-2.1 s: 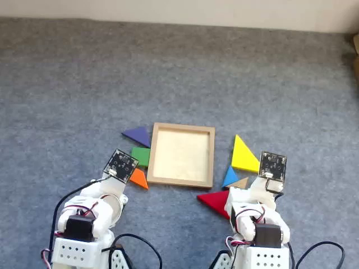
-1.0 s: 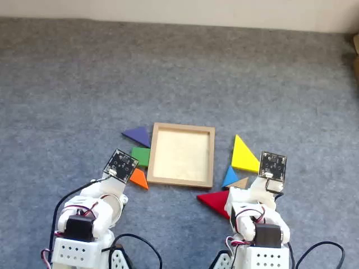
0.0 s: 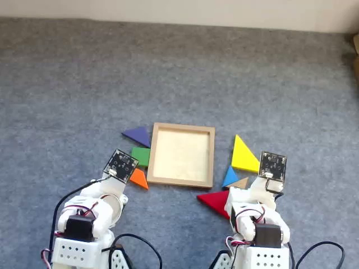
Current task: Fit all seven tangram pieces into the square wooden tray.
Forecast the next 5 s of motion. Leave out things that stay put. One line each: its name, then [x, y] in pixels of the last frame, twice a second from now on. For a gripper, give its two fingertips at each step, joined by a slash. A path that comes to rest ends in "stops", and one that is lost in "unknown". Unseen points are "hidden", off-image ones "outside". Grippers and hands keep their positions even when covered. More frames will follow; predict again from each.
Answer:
right gripper: [245, 196]/[251, 197] [245, 196]/[251, 197] [243, 196]/[250, 197] [243, 188]/[250, 190] [245, 176]/[253, 178] [242, 168]/[255, 169] [235, 161]/[254, 158] [233, 161]/[255, 156] [232, 164]/[256, 157] [232, 165]/[257, 157] [235, 162]/[258, 156]

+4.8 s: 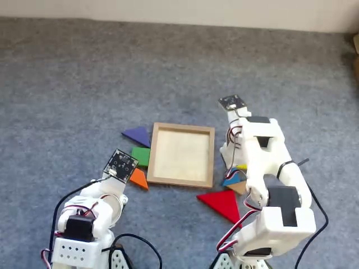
large yellow triangle: [247, 159] [248, 162] [251, 162] [253, 162] stops
right gripper: [233, 164]/[257, 157] [238, 158]/[260, 155] [243, 153]/[265, 153] [249, 148]/[271, 151] [241, 152]/[268, 154] [233, 158]/[265, 158] [233, 159]/[266, 159] [232, 164]/[267, 163] [232, 165]/[267, 165] [234, 165]/[268, 165] [237, 164]/[269, 166]

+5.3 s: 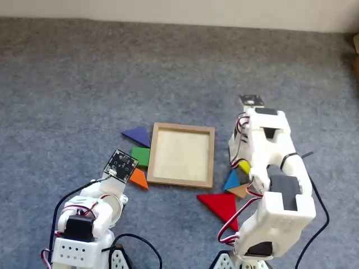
large yellow triangle: [254, 163] [255, 163] [254, 163] [246, 152] [243, 143] [243, 143] [244, 143] stops
right gripper: [237, 164]/[268, 165] [237, 160]/[267, 162] [236, 157]/[266, 159] [226, 155]/[257, 152] [222, 139]/[258, 140] [224, 130]/[262, 142] [229, 132]/[263, 148] [232, 131]/[261, 149] [234, 129]/[259, 149] [235, 128]/[259, 147] [235, 127]/[259, 144]

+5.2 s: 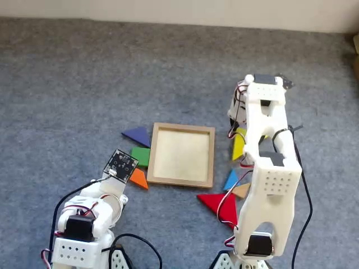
large yellow triangle: [246, 141] [250, 144] [260, 155] [260, 155] [260, 155] [260, 156] [259, 157] stops
right gripper: [236, 126]/[259, 142] [232, 130]/[258, 140] [222, 127]/[251, 134] [233, 129]/[264, 135] [245, 137]/[275, 144] [245, 145]/[277, 154] [242, 149]/[276, 157] [241, 150]/[277, 159] [238, 151]/[274, 159] [237, 152]/[272, 159] [238, 151]/[270, 159]

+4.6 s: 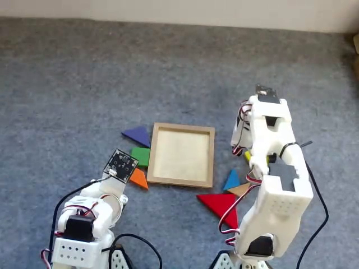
large yellow triangle: [259, 159] [256, 156] [257, 154] [259, 154] [260, 154] [260, 154] [259, 154] [257, 154] [255, 152] [240, 154] [220, 161]
right gripper: [237, 152]/[272, 159] [238, 151]/[269, 159] [238, 149]/[269, 155] [232, 145]/[265, 149] [239, 139]/[273, 146] [238, 150]/[273, 156] [238, 148]/[273, 155] [239, 148]/[269, 155] [239, 145]/[267, 151] [224, 144]/[251, 148] [202, 145]/[229, 147]

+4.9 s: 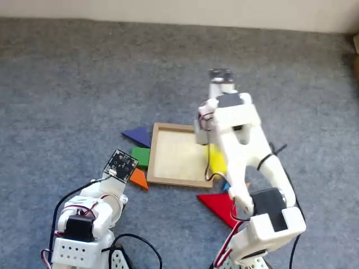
large yellow triangle: [219, 157] [224, 176] [224, 175] [222, 177] [213, 177] [200, 162] [197, 158] [197, 157] [197, 157] [191, 153] [189, 150]
right gripper: [204, 145]/[232, 147] [192, 149]/[220, 150] [220, 167]/[246, 161] [222, 173]/[239, 166] [210, 179]/[222, 172] [195, 165]/[208, 160] [186, 160]/[202, 154] [196, 164]/[212, 158] [201, 178]/[216, 172] [188, 174]/[203, 167] [182, 170]/[197, 163]

